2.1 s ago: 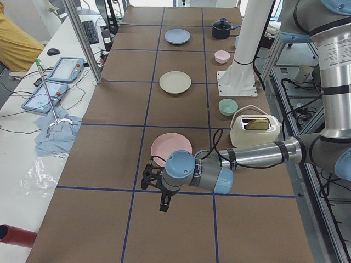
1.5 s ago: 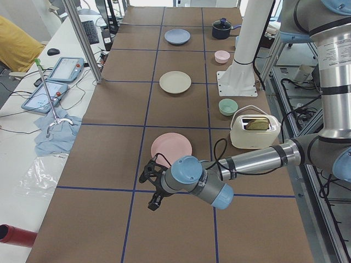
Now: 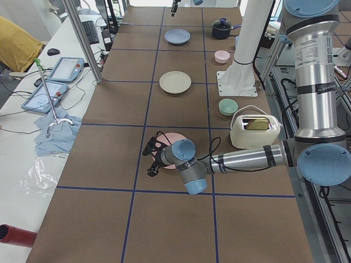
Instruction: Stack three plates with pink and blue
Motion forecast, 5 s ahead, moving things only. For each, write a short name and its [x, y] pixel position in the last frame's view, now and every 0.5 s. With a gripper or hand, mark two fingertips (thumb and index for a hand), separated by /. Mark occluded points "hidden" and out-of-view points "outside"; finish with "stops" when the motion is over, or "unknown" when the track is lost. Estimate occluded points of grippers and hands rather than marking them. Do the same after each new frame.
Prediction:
pink plate: [171, 148] [171, 146] [171, 144] [170, 139] [168, 118] [169, 93] [170, 78] [174, 81] stops
robot's left gripper: [150, 170]/[158, 155] [158, 169]/[162, 159] [163, 168]/[165, 162] [163, 154]/[163, 152] [157, 120]/[157, 120] [158, 89]/[158, 89] [166, 85]/[166, 85] [168, 88]/[170, 83] [164, 89]/[170, 79] stops
robot's right gripper: [173, 18]/[173, 14] [173, 18]/[173, 14] [173, 18]/[173, 14] [173, 18]/[173, 14] [173, 18]/[173, 14] [173, 18]/[173, 15] [173, 18]/[173, 15] [173, 19]/[173, 15] [174, 22]/[173, 18] [176, 29]/[176, 25] [179, 33]/[178, 30]

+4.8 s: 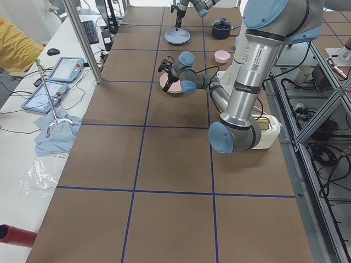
blue plate: [177, 37] [176, 38] [176, 39] [173, 45] [169, 56] [168, 64] [171, 70] [174, 76] [175, 80] stops
human hand on the left: outside outside outside [51, 32]/[55, 34] [30, 21]/[33, 17] [19, 15]/[21, 8] outside outside outside outside outside
human hand on the right: outside outside outside [47, 36]/[50, 38] [40, 41]/[43, 44] [37, 43]/[39, 47] outside outside outside outside outside
robot's left gripper: [164, 90]/[169, 80] [164, 90]/[169, 80] [164, 90]/[170, 80] [158, 92]/[166, 82] [144, 109]/[156, 101] [135, 126]/[150, 118] [135, 127]/[150, 119] [135, 129]/[150, 121] [138, 157]/[151, 146] [141, 186]/[152, 170] [149, 204]/[157, 184]
robot's right gripper: [178, 32]/[177, 28] [179, 32]/[179, 32] [178, 32]/[178, 32] [171, 34]/[171, 34] [166, 44]/[166, 44] [176, 60]/[176, 59] [179, 66]/[179, 65] [174, 64]/[176, 60] [163, 41]/[165, 34] [163, 17]/[161, 10] [176, 4]/outside

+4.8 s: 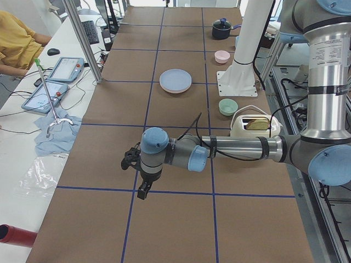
robot's left gripper: [145, 197]/[154, 179] [152, 207]/[159, 187] [151, 204]/[158, 183] [155, 207]/[162, 186] [161, 207]/[165, 186] [162, 203]/[165, 182] [159, 197]/[164, 177] stops
robot's right gripper: [169, 7]/[166, 2] [183, 4]/outside stops

